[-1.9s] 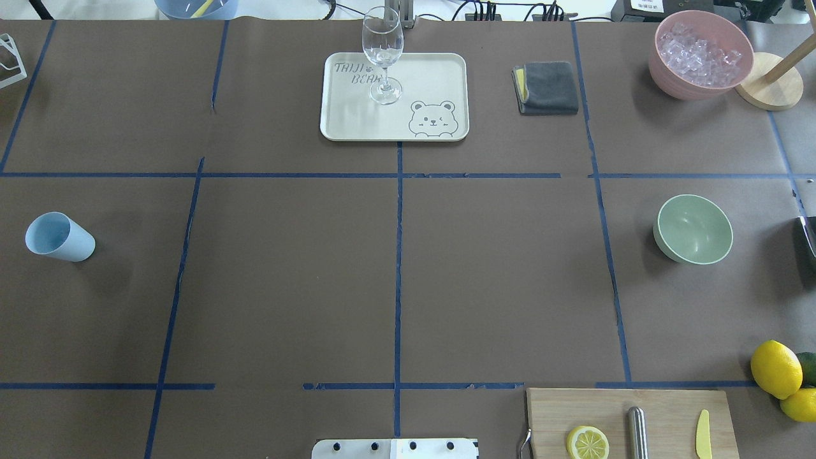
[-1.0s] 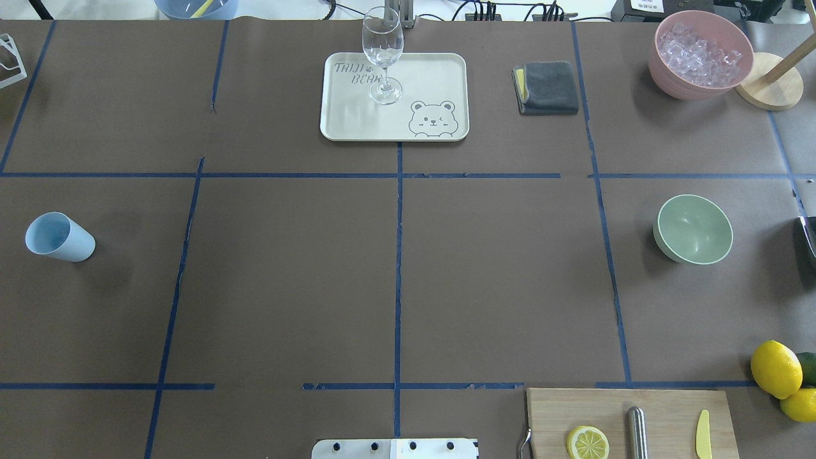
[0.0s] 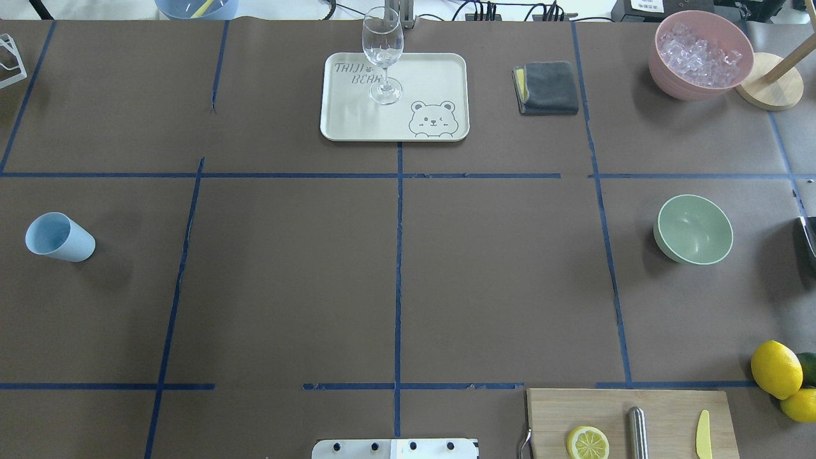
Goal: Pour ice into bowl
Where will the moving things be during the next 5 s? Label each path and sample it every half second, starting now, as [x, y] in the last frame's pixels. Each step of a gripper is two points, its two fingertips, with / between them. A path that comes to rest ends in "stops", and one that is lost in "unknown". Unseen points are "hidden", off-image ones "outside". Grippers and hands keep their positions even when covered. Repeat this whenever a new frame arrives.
green bowl: [692, 229] [692, 229] [692, 229] [692, 229] [691, 229] [681, 233] [648, 206] [572, 158] [488, 162] [429, 181] [383, 200]
robot's left gripper: outside outside/[12, 236] outside/[17, 238] outside/[20, 238] outside/[19, 236] outside/[24, 235] outside/[30, 251] outside/[48, 265] [15, 252]/[66, 250] [38, 243]/[87, 242] [40, 240]/[89, 239]
robot's right gripper: outside [801, 193]/outside [734, 216]/[777, 225] [707, 234]/[749, 240] [705, 237]/[728, 240] [704, 240]/[706, 240] [676, 220]/[678, 220] [596, 175]/[598, 177] [513, 183]/[516, 185] [457, 203]/[459, 204] [418, 221]/[420, 222]

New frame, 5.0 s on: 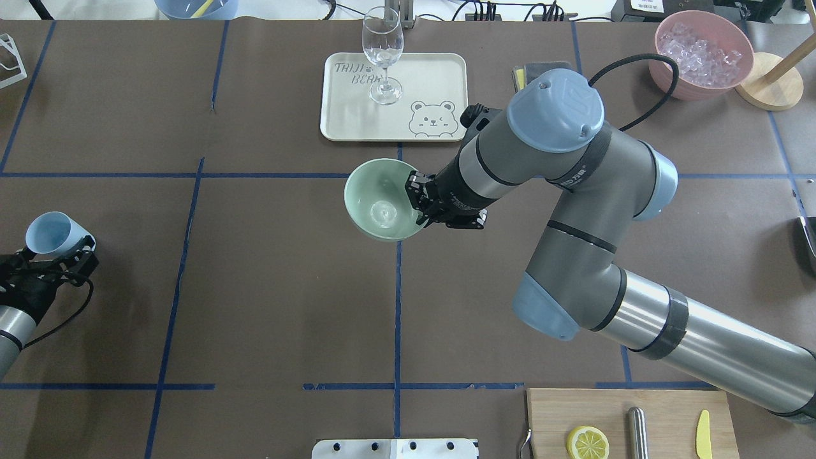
light blue cup: [60, 237] [60, 235] [61, 229] [65, 214] [77, 195] [93, 184] [108, 174] [134, 176] [175, 194] [198, 200] [201, 197]
green bowl: [385, 199] [365, 208] [344, 214] [317, 223] [295, 237] [290, 246] stops
clear ice cubes: hidden hidden hidden hidden hidden hidden hidden [134, 181] [174, 199] [200, 205] [209, 206]
robot's left gripper: [40, 241]/[89, 239] [48, 239]/[96, 238] [53, 234]/[89, 233] [58, 215]/[95, 216] [69, 196]/[107, 199] [85, 189]/[124, 196] [91, 167]/[134, 177] [116, 171]/[159, 184] [150, 187]/[190, 202] [179, 187]/[213, 206] [182, 176]/[203, 198]
robot's right gripper: [420, 220]/[422, 221] [400, 230]/[402, 231] [376, 233]/[378, 235] [354, 243]/[357, 244] [326, 254]/[328, 255] [314, 254]/[327, 259] [324, 215]/[370, 235] [389, 213]/[436, 230] [406, 215]/[452, 231] [414, 218]/[460, 233] [418, 223]/[465, 238]

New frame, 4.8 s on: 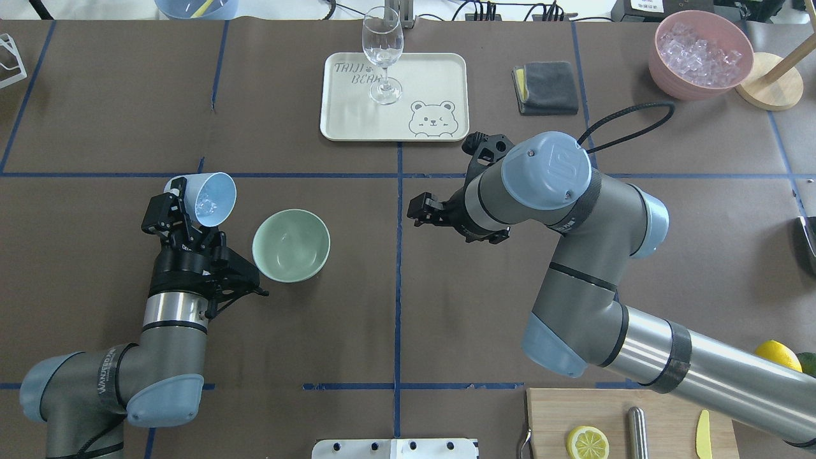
light blue cup: [201, 199] [201, 193] [200, 187] [199, 183] [199, 180] [199, 179] [208, 186] [220, 190] [206, 171] [166, 147] [104, 145]
clear ice cubes: [208, 207] [212, 205] [220, 206] [266, 233] [294, 249] stops
robot's left gripper: [181, 180]/[208, 202] [185, 172]/[199, 194] [190, 167]/[196, 188] [194, 163]/[193, 184] [194, 161]/[190, 181] [194, 161]/[190, 180] [204, 165]/[202, 189] [217, 169]/[217, 199] [194, 153]/[207, 189] [146, 129]/[170, 165] [82, 136]/[114, 169]
robot's right gripper: [418, 221]/[465, 236] [418, 225]/[465, 239] [417, 224]/[464, 239] [413, 222]/[460, 238] [412, 220]/[459, 237] [411, 220]/[458, 237] [410, 221]/[456, 237] [406, 223]/[453, 240] [382, 235]/[430, 251] [348, 247]/[396, 263] [322, 253]/[371, 268]

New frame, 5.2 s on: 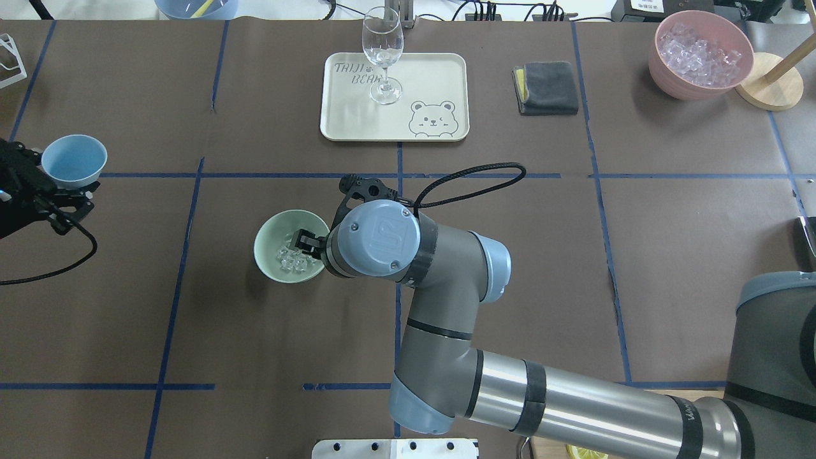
light blue cup: [74, 162] [26, 185] [8, 195] [6, 199] [8, 207] [35, 237] [46, 243] [51, 241] [54, 244] stops
green bowl: [293, 246] [293, 246] [292, 245] [286, 231] [287, 216] [331, 196] [381, 195] [393, 194] [395, 196] [398, 197] [431, 206]
clear ice cubes: [297, 252] [297, 252] [297, 251] [291, 238] [291, 224] [333, 204] [380, 204] [390, 203] [393, 205] [395, 206] [426, 215]
robot's left gripper: [61, 153]/[95, 183] [10, 179]/[46, 207] outside/[32, 213] outside/[34, 213] outside/[28, 219] [32, 236]/[63, 242] [41, 243]/[73, 247] [46, 241]/[81, 246] [39, 241]/[86, 249] [28, 236]/[77, 245] [21, 229]/[72, 242]
robot's right gripper: [309, 250]/[358, 266] [296, 245]/[343, 260] [305, 248]/[342, 259] [324, 252]/[326, 253] [318, 227]/[320, 228] [365, 211]/[367, 212] [417, 208]/[419, 209] [427, 208]/[429, 208] [431, 208]/[434, 209] [430, 210]/[432, 211] [448, 215]/[450, 215]

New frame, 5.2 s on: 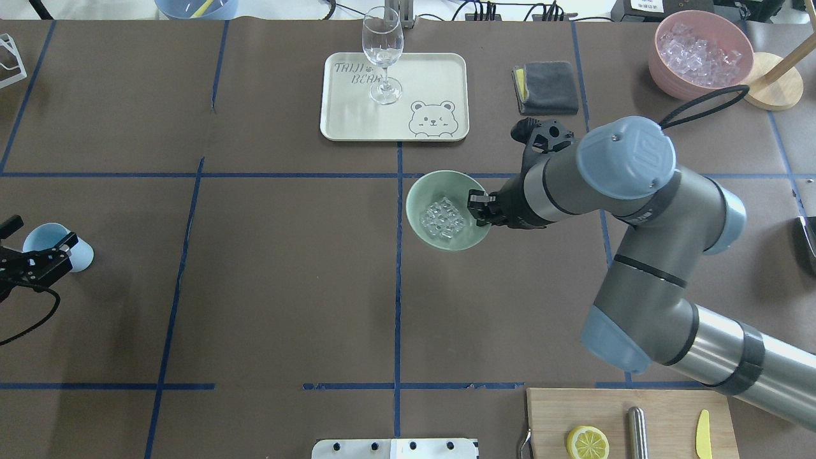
green bowl: [447, 210] [535, 216] [636, 222] [702, 232] [714, 241] [716, 244] stops
clear ice cubes: [442, 219] [527, 225] [624, 231] [688, 241] [699, 248] stops
robot's left gripper: [23, 219]/[74, 235] [41, 175]/[96, 196] [42, 104]/[98, 132] [1, 68]/[57, 105] outside outside outside outside outside outside outside
robot's right gripper: [479, 220]/[481, 220] [565, 224]/[567, 224] [675, 221]/[677, 221] [733, 234]/[736, 234] [738, 241]/[740, 241] [737, 246]/[741, 246] [734, 240]/[771, 241] [809, 220]/outside outside outside outside

